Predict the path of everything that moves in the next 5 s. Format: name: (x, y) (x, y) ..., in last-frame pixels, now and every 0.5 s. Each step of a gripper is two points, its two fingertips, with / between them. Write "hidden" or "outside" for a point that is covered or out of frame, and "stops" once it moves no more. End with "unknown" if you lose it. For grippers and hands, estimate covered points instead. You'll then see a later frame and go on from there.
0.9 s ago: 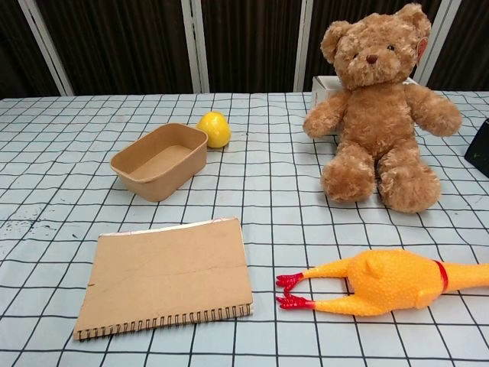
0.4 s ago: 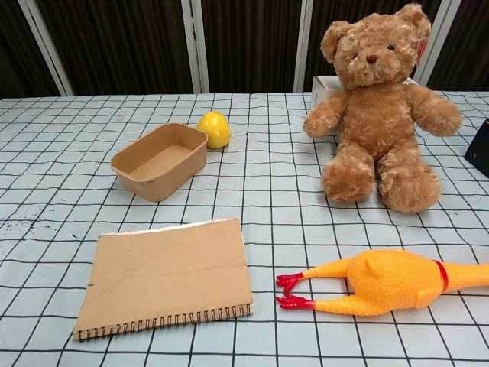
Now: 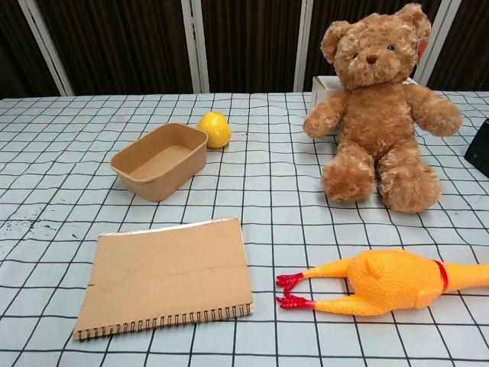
gripper: outside outside (448, 131)/(455, 100) (437, 127)/(448, 103) (427, 118)/(435, 96) (418, 125)/(430, 103) (423, 120)/(433, 105) (423, 115)/(430, 104) (423, 116)/(430, 106) (429, 121)/(436, 109) (430, 121)/(436, 109)

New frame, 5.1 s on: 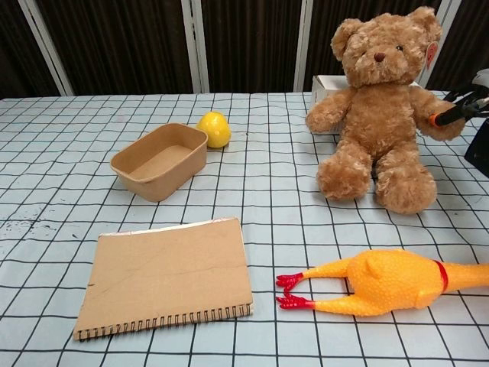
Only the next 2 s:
gripper: (429, 121)/(436, 109) (425, 122)/(431, 110) (415, 130)/(426, 103) outside outside

